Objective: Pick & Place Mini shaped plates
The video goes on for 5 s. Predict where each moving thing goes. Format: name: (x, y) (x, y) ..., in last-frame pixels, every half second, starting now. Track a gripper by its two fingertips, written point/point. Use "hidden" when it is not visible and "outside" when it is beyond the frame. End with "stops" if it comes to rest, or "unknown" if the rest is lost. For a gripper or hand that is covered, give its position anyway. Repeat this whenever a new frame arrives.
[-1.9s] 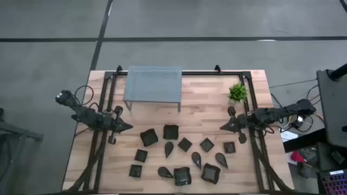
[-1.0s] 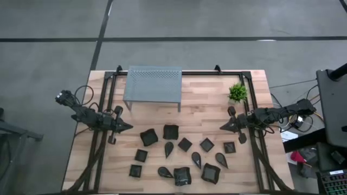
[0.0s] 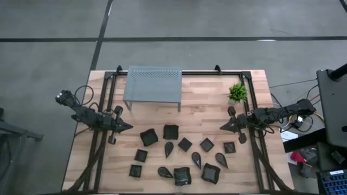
robot's left gripper: (132, 127)/(132, 127) (132, 127)/(132, 127) (132, 127)/(132, 127) (132, 127)/(132, 127) (116, 108)/(116, 108) (136, 117)/(136, 119) (143, 126)/(144, 130) (145, 129)/(147, 133) stops

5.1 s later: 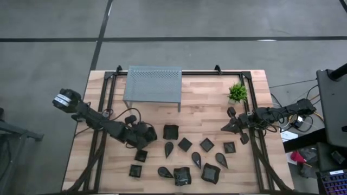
black wavy square plate: (149, 136) (155, 133) (155, 121) (145, 96) (141, 83) (140, 76) stops
robot's left gripper: (146, 130)/(147, 132) (151, 128)/(151, 128) (149, 115)/(149, 115) (136, 92)/(136, 92) (133, 81)/(133, 81) (132, 76)/(132, 76) (133, 75)/(134, 75) (132, 72)/(134, 72) (148, 92)/(149, 93) (157, 120)/(158, 122) (162, 123)/(164, 125)

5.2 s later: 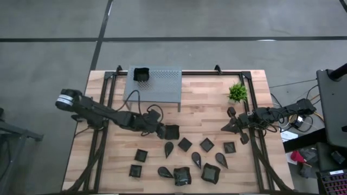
black wavy square plate: (172, 132) (172, 132) (170, 132) (168, 135) (164, 125) (158, 111) (151, 93) (143, 74) stops
robot's left gripper: (165, 125)/(167, 127) (164, 126)/(166, 128) (164, 127)/(167, 129) (166, 128)/(166, 128) (167, 125)/(167, 125) (158, 107)/(158, 107) (142, 79)/(142, 79) (135, 65)/(135, 65) (134, 65)/(134, 65) (132, 66)/(132, 66) (132, 66)/(134, 66)

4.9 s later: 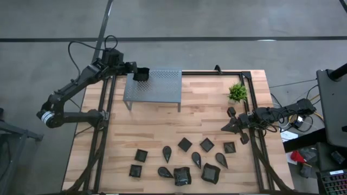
robot's left gripper: (132, 66)/(134, 66) (135, 69)/(138, 69) (148, 80)/(150, 82) (159, 99)/(159, 102) (169, 131)/(169, 135) (177, 149)/(176, 153) (181, 159)/(180, 163) (182, 162)/(182, 166) (182, 166)/(181, 170) (180, 169)/(180, 173) (179, 166)/(179, 170)

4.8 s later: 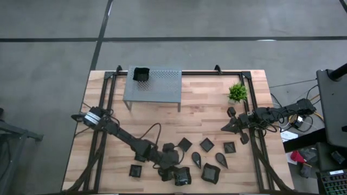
black wavy square plate: (182, 176) (182, 176) (182, 174) (182, 172) (182, 172) (183, 171) (182, 170) (182, 170) (181, 169) (179, 164) (169, 134)
robot's left gripper: (179, 165)/(179, 169) (178, 167)/(178, 171) (177, 165)/(177, 170) (179, 166)/(179, 170) (179, 166)/(180, 170) (181, 166)/(182, 170) (182, 162)/(183, 166) (178, 159)/(179, 163) (177, 161)/(178, 163) (178, 159)/(178, 160) (164, 127)/(164, 127)

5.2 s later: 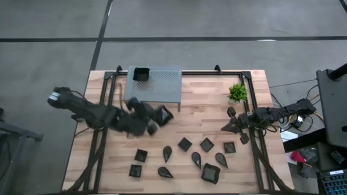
black wavy square plate: (163, 116) (146, 79) (141, 69) (141, 71) (142, 72) stops
robot's left gripper: (155, 107)/(155, 107) (136, 72)/(136, 72) (133, 69)/(133, 69) (133, 69)/(133, 69) (134, 70)/(135, 70) (134, 71)/(137, 71) (141, 77)/(144, 78) (151, 91)/(153, 93) (161, 112)/(163, 114) (162, 128)/(163, 130) (164, 137)/(165, 139)

